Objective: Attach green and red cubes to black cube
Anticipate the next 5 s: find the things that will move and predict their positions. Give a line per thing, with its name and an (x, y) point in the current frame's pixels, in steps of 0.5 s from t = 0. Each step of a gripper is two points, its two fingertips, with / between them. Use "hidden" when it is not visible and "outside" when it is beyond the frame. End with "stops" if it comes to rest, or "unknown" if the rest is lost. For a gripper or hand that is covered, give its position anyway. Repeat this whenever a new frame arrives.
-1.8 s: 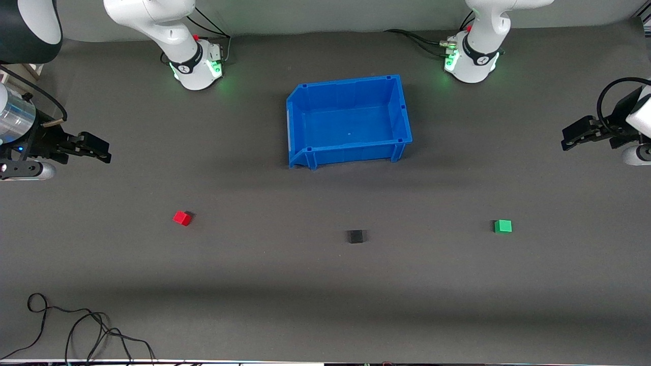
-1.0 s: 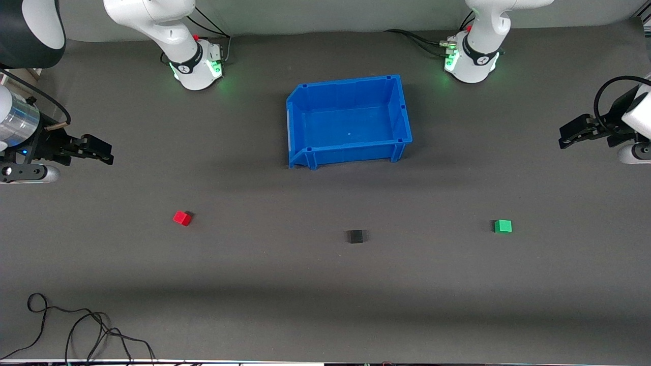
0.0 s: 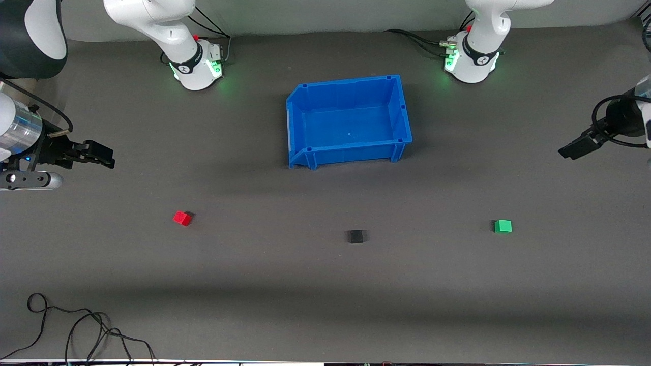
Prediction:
robot's left gripper: (563, 153)/(593, 129) (592, 166)/(595, 130) (585, 185)/(576, 148) (561, 207)/(551, 174) (545, 225)/(537, 194) (532, 231)/(526, 202) (519, 233)/(515, 206) (513, 239)/(509, 212) (508, 242)/(503, 215) (503, 235)/(501, 223) (508, 237)/(505, 225)
robot's right gripper: (73, 165)/(112, 165) (75, 166)/(114, 165) (75, 166)/(114, 165) (77, 167)/(116, 166) (80, 170)/(119, 169) (105, 196)/(141, 195) (142, 207)/(171, 208) (158, 208)/(182, 214) (162, 214)/(184, 222) (167, 215)/(189, 224) (171, 218)/(187, 226)

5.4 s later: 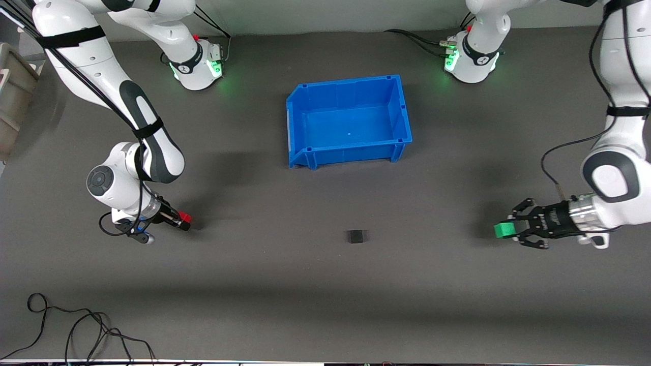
red cube: (183, 219) (185, 219) (207, 225) (232, 231) (268, 234) (303, 236) (314, 235) (327, 231) (329, 231) stops
green cube: (505, 230) (450, 227) (412, 233) (381, 237) (373, 235) (365, 233) (359, 230) stops
robot's left gripper: (504, 237)/(501, 225) (449, 235)/(448, 222) (396, 241)/(393, 229) (378, 246)/(376, 234) (368, 243)/(367, 231) (363, 240)/(361, 229) (356, 236)/(355, 225) (355, 237)/(354, 224) (358, 244)/(356, 218) (383, 256)/(380, 228) (438, 249)/(441, 219)
robot's right gripper: (173, 220)/(187, 228) (177, 222)/(185, 226) (186, 228)/(193, 235) (233, 231)/(238, 242) (274, 234)/(276, 245) (298, 233)/(299, 244) (309, 233)/(310, 245) (320, 226)/(321, 237) (324, 222)/(325, 233) stops

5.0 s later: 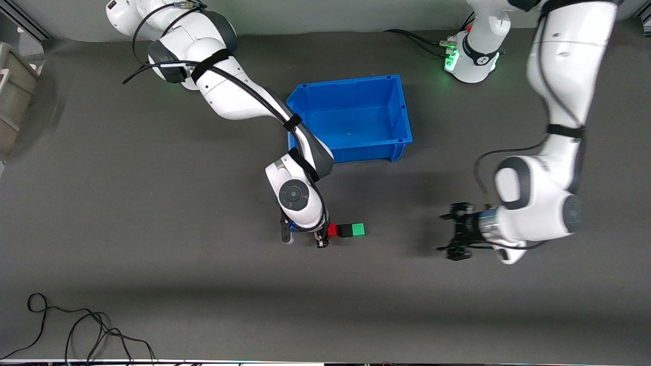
robot's left gripper: (439, 249)/(442, 219) (504, 228)/(518, 202) (533, 199)/(557, 178) (550, 174)/(585, 168) (558, 159)/(599, 156) (551, 153)/(593, 152) (549, 154)/(591, 153) (553, 154)/(596, 154) (556, 154)/(600, 154) stops
robot's right gripper: (326, 227)/(327, 238) (327, 227)/(327, 238) (326, 224)/(327, 243) (324, 225)/(326, 250) (279, 225)/(288, 252) (207, 208)/(229, 231) (102, 192)/(139, 200) (62, 187)/(102, 189) (61, 190)/(103, 191) (44, 190)/(85, 191) (51, 178)/(90, 179)

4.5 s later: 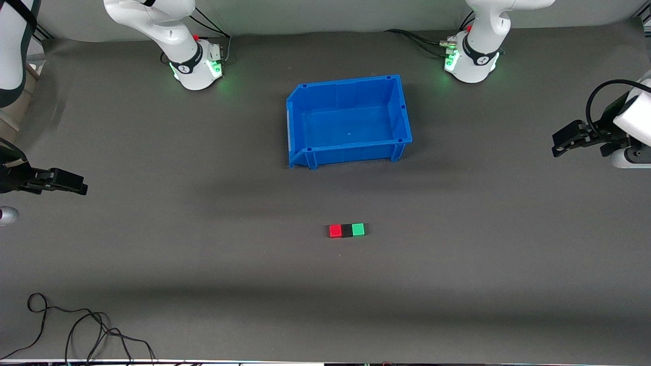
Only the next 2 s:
robot's right gripper: (44, 190)/(85, 191) (52, 178)/(90, 178) (58, 170)/(95, 170) stops

